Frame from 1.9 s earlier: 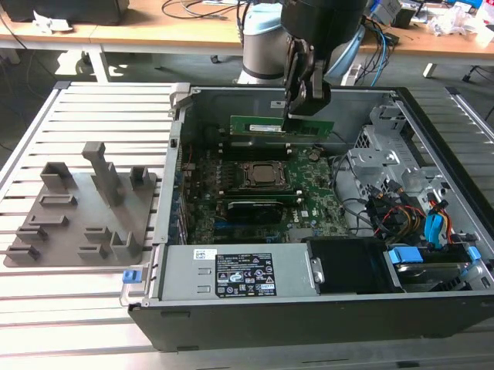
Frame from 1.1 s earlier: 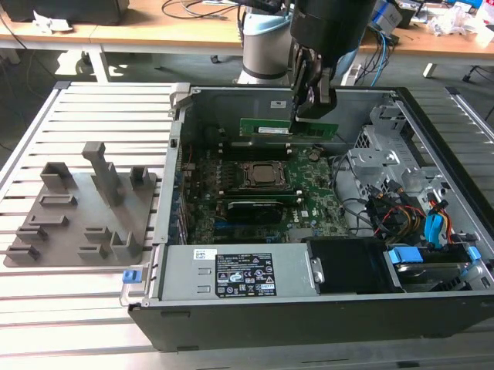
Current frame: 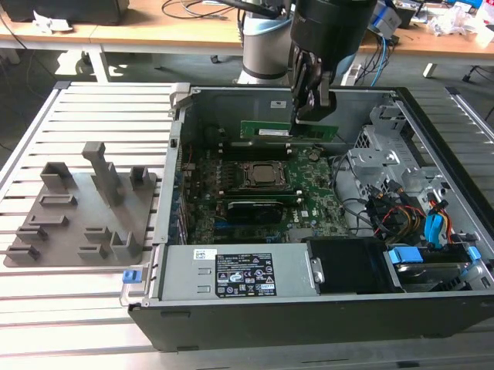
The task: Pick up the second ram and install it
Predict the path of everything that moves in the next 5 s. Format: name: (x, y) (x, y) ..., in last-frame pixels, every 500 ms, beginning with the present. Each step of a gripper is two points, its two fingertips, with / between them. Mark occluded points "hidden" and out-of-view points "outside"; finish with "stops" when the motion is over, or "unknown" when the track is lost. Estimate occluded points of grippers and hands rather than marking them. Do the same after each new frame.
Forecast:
green RAM stick: (289, 132) (289, 133) (289, 135) (288, 136) (287, 140) (287, 143) (286, 145) (285, 149) (285, 154) (284, 158) (282, 160)
robot gripper: (297, 135)/(299, 131) (297, 136)/(298, 132) (296, 138)/(298, 134) (296, 140)/(298, 136) (295, 143)/(297, 139) (295, 146)/(296, 142) (294, 148)/(296, 144) (293, 152)/(295, 148) (292, 157)/(294, 153) (291, 161)/(293, 157) (290, 163)/(291, 159)

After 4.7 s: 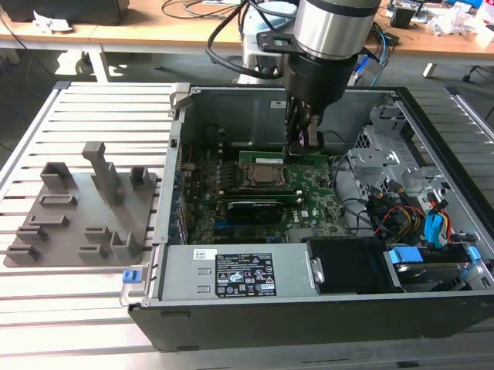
green RAM stick: (283, 160) (282, 161) (280, 162) (277, 164) (274, 167) (271, 170) (270, 175) (268, 180) (266, 182) stops
robot gripper: (291, 163)/(293, 159) (289, 164)/(291, 160) (288, 165)/(289, 161) (284, 167)/(286, 163) (280, 170)/(282, 166) (277, 173)/(278, 169) (276, 178)/(277, 174) (275, 183)/(276, 179) (273, 184)/(274, 180) stops

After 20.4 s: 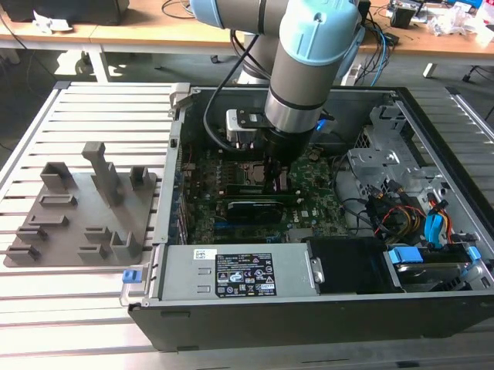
robot gripper: (269, 192)/(270, 188) (269, 192)/(270, 188) (269, 192)/(270, 188) (269, 192)/(270, 188) (268, 193)/(270, 189) (268, 193)/(270, 189) (269, 192)/(270, 188) (269, 187)/(271, 182) (270, 181)/(271, 175) (270, 176)/(271, 168) (270, 173)/(272, 164)

